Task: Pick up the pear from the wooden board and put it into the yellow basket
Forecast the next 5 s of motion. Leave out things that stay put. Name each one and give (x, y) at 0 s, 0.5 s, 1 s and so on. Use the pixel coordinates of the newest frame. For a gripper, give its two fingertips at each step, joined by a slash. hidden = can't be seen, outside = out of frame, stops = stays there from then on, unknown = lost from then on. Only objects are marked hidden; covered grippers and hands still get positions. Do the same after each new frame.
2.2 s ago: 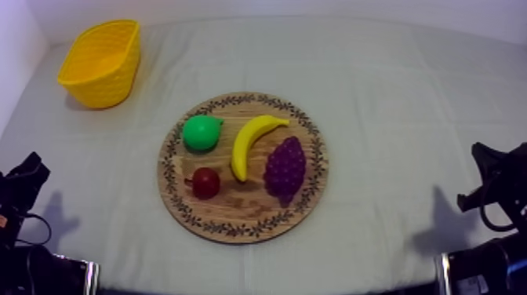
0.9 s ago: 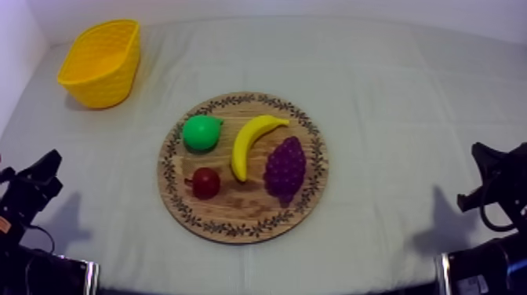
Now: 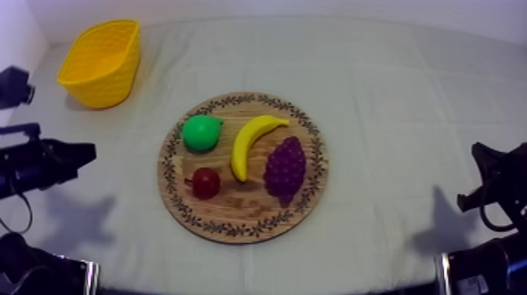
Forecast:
green pear: (202, 133) (202, 133) (202, 133) (202, 133) (202, 133) (202, 133) (202, 133) (202, 133) (200, 133) (201, 125) (182, 90)
robot's left gripper: (94, 154)/(94, 154) (104, 135)/(104, 135) (139, 95)/(140, 95) (168, 68)/(170, 68) (156, 67)/(185, 68) (152, 77)/(209, 81) (162, 109)/(214, 116) (171, 126)/(220, 136) (178, 138)/(219, 146) (184, 137)/(216, 144) (173, 85)/(208, 91)

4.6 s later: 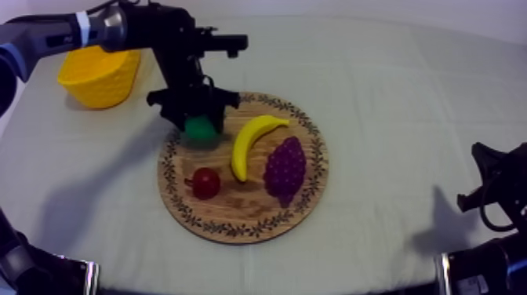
green pear: (202, 124) (177, 81) (153, 39) (118, 14) (80, 17) (89, 30) (98, 44) (108, 55) (116, 62) stops
robot's left gripper: (184, 130)/(217, 137) (166, 75)/(202, 80) (144, 35)/(180, 36) (98, 26)/(131, 21) (61, 31)/(89, 22) (74, 39)/(102, 31) (89, 58)/(114, 51) (87, 65)/(120, 56) (84, 66)/(122, 56) (78, 62)/(118, 51) (65, 48)/(108, 37)

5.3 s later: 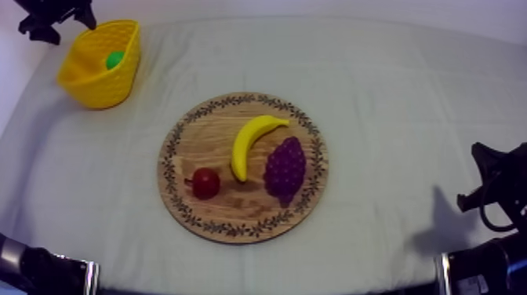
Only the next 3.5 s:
robot's left gripper: (56, 46)/(94, 36) (39, 65)/(68, 58) (30, 81)/(51, 74) (25, 96)/(33, 94) (36, 126)/(36, 126) (57, 151)/(57, 151) (49, 158)/(49, 158) (45, 158)/(45, 158)

